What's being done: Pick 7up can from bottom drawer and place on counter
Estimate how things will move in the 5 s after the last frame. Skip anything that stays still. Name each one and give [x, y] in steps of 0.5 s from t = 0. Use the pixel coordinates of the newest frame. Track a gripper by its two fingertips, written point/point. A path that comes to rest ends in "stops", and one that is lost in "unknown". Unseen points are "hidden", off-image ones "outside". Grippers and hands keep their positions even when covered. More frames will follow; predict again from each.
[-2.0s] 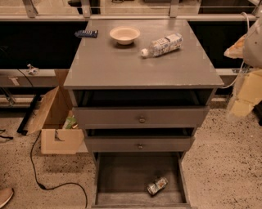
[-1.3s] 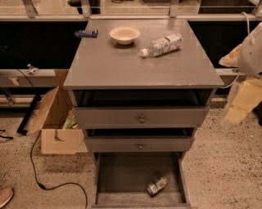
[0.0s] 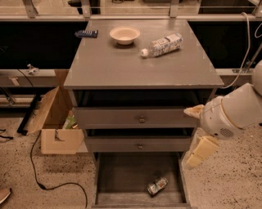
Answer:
robot gripper: [184, 111]/[186, 167] [177, 124]/[181, 177] [169, 139]/[178, 188] [166, 147]/[175, 194] [164, 151]/[174, 196] [165, 155]/[175, 197] [167, 156]/[175, 194] [166, 157]/[173, 193] [165, 159]/[172, 193] [163, 161]/[170, 195] [160, 163]/[169, 196]

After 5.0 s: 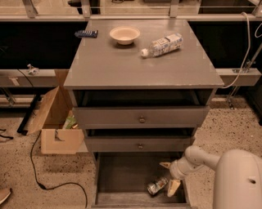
silver and green 7up can: [158, 186] [158, 186] [158, 186] [157, 186] [157, 185] [164, 181] [172, 177] [182, 170] [192, 164] [196, 159] [210, 145]
robot gripper: [160, 163]/[169, 196] [158, 166]/[167, 197] [157, 169]/[165, 198] [155, 175]/[161, 193] [156, 176]/[160, 191] [164, 172]/[167, 188] [172, 167]/[174, 183] [182, 160]/[185, 178] [192, 154]/[196, 173] [196, 149]/[200, 169] [211, 133]/[214, 156]

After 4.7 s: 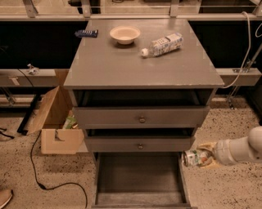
silver and green 7up can: [197, 158] [217, 139] [233, 122] [232, 115] [220, 98] [203, 78] [190, 65] [181, 54] [176, 50] [172, 49] [171, 51]
robot gripper: [197, 147]/[201, 167] [218, 127]/[221, 150] [235, 110]/[237, 135] [234, 104]/[236, 128] [223, 87]/[224, 110] [207, 68]/[206, 90] [196, 56]/[192, 76] [188, 46]/[182, 64] [182, 43]/[176, 61] [178, 42]/[170, 60] [178, 38]/[168, 63]

